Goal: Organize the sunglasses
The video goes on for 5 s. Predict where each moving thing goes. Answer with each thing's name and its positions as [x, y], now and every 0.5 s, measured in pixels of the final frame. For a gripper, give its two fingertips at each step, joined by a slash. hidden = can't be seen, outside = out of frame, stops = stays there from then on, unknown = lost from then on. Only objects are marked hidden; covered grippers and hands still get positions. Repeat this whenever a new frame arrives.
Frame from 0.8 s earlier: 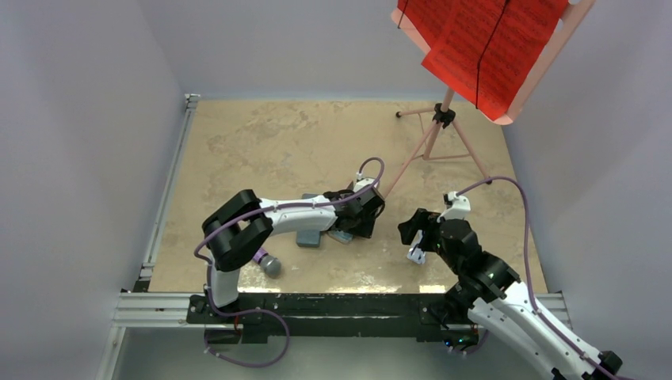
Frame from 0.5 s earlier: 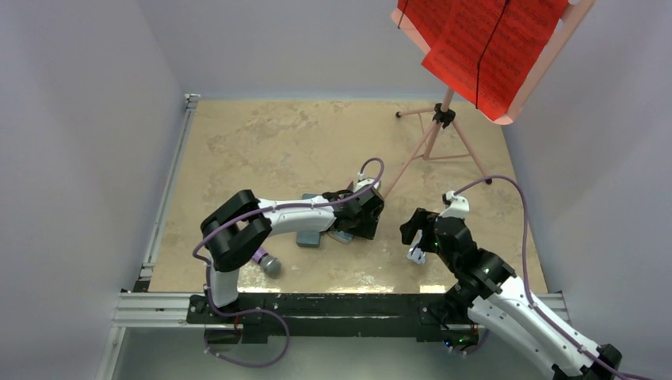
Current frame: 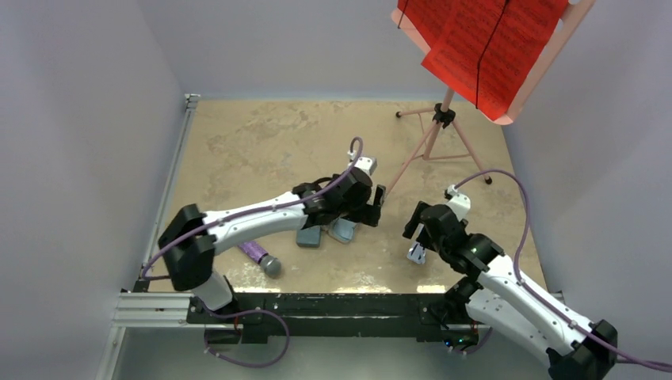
white sunglasses: [420, 242] [420, 242] [419, 244] [397, 223] [370, 204] [357, 206] stops
robot's left gripper: [351, 207]/[379, 216] [307, 209]/[336, 212] [322, 213]/[349, 216] [338, 221]/[364, 222] [335, 219]/[361, 219] [327, 216]/[354, 213] [323, 221]/[349, 217] [323, 220]/[349, 216] [318, 217]/[344, 213] [297, 224]/[325, 219] [315, 208]/[330, 207]
robot's right gripper: [408, 226]/[434, 236] [414, 237]/[427, 243] [420, 239]/[423, 240] [396, 222]/[399, 222] [368, 201]/[370, 201] [353, 206]/[355, 205] [353, 210]/[356, 210] [354, 208]/[356, 208] [350, 208]/[359, 206] [356, 200]/[362, 200] [374, 215]/[377, 215]

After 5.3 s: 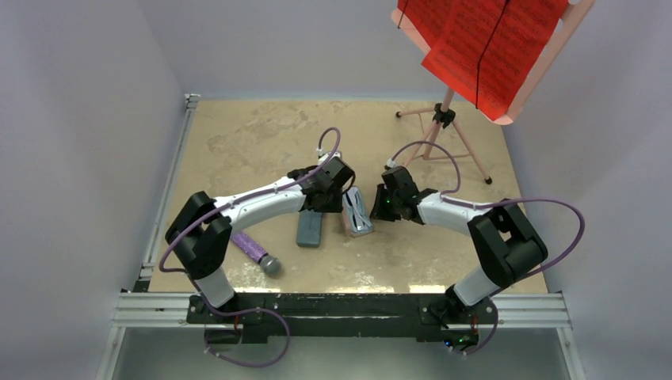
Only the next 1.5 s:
robot's left gripper: [329, 207]/[337, 207] [341, 202]/[349, 202] [357, 206]/[365, 207] [332, 194]/[358, 195]
robot's right gripper: [372, 214]/[375, 215] [371, 212]/[374, 212] [369, 210]/[373, 211] [396, 195]/[408, 198]

